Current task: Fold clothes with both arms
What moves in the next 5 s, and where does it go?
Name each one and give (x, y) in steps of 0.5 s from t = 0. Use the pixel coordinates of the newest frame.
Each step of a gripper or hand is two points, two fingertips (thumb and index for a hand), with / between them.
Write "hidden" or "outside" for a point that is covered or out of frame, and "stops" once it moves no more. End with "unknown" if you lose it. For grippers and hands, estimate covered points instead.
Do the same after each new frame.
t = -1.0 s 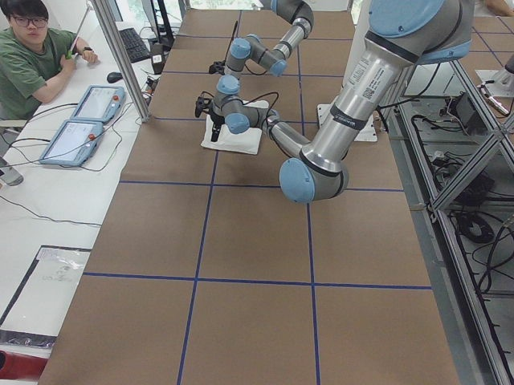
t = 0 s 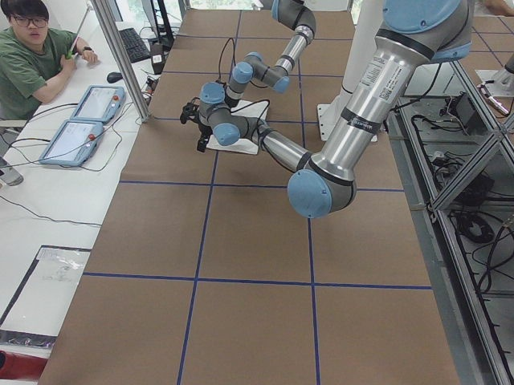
robot's left gripper: (202, 151)/(210, 134) (203, 148)/(210, 132) (206, 146)/(212, 129) (216, 140)/(219, 125) (220, 143)/(221, 129) (210, 148)/(210, 134) (195, 146)/(194, 132) (194, 136)/(195, 122) (189, 135)/(197, 121) (180, 162)/(194, 148) (186, 207)/(202, 188)
robot's right gripper: (222, 124)/(227, 112) (203, 109)/(209, 96) (197, 101)/(202, 89) (198, 90)/(202, 79) (201, 87)/(204, 77) (201, 87)/(205, 77) (203, 87)/(206, 76) (211, 79)/(213, 69) (219, 48)/(219, 38) (234, 23)/(231, 15) (251, 9)/(247, 1)

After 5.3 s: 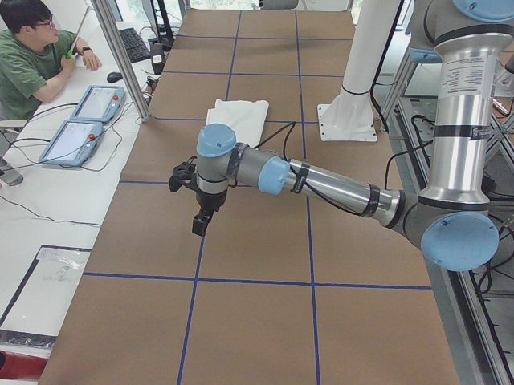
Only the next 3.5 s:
green-handled reacher stick: (79, 32) (79, 32) (79, 32) (78, 32) (71, 31) (56, 30) (41, 28) (33, 27)
hand on the left: (64, 56)/(73, 58) (64, 56)/(73, 58) (64, 56)/(73, 58) (62, 57)/(71, 59) (57, 56)/(65, 58) (49, 52)/(56, 56) (41, 48)/(47, 53) (37, 46)/(42, 52)
robot's left gripper: (201, 234)/(214, 211) (221, 250)/(231, 224) (236, 254)/(244, 227) (237, 255)/(245, 228) stops

